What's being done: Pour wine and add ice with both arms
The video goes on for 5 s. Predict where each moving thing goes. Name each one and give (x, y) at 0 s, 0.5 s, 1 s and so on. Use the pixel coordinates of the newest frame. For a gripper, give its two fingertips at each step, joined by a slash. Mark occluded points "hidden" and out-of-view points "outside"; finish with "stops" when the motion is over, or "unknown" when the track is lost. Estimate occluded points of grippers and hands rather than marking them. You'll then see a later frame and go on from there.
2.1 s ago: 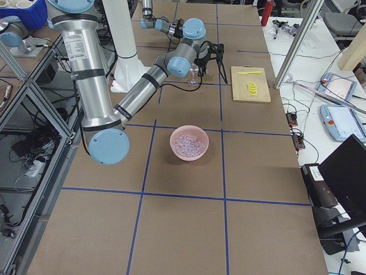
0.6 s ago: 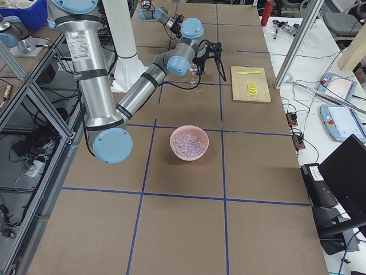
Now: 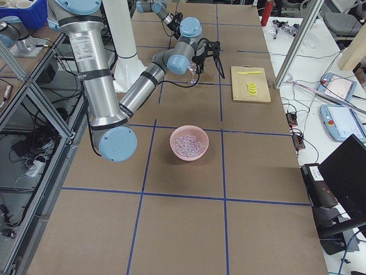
clear ice cube: (200, 73) (197, 68) (195, 64) (194, 61) (192, 58) (192, 58) (193, 57) (193, 57) (193, 57) (193, 57) (194, 63)
robot's left gripper: (185, 36)/(183, 43) (179, 35)/(176, 42) (177, 31)/(175, 38) (179, 26)/(176, 33) (180, 24)/(177, 30) (182, 21)/(179, 27) (182, 20)/(179, 26) (183, 17)/(180, 23) (185, 14)/(182, 20) (186, 13)/(182, 19) (189, 9)/(185, 15)
robot's right gripper: (202, 67)/(202, 71) (201, 63)/(200, 67) (196, 59)/(196, 62) (192, 55)/(192, 58) (194, 54)/(193, 57) (195, 54)/(195, 57) (195, 54)/(195, 57) (194, 54)/(194, 57) (196, 49)/(195, 57) (197, 44)/(195, 57) (196, 42)/(194, 55)

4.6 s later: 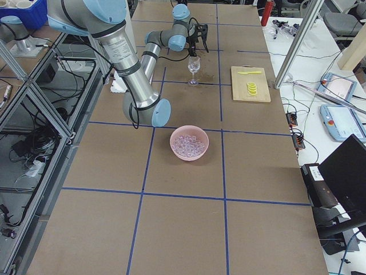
clear ice cube: (193, 57) (194, 65) (194, 68) stops
robot's left gripper: (186, 12)/(183, 19) (190, 7)/(186, 13) outside/(196, 5) outside/(206, 0) outside outside outside outside stops
robot's right gripper: (197, 43)/(195, 56) (197, 43)/(195, 56) (204, 53)/(202, 65) (211, 72)/(212, 83) (217, 89)/(220, 101) (217, 112)/(222, 126) (214, 136)/(220, 153) (214, 146)/(218, 164) (212, 163)/(214, 183) (212, 174)/(213, 194) (211, 176)/(212, 197)

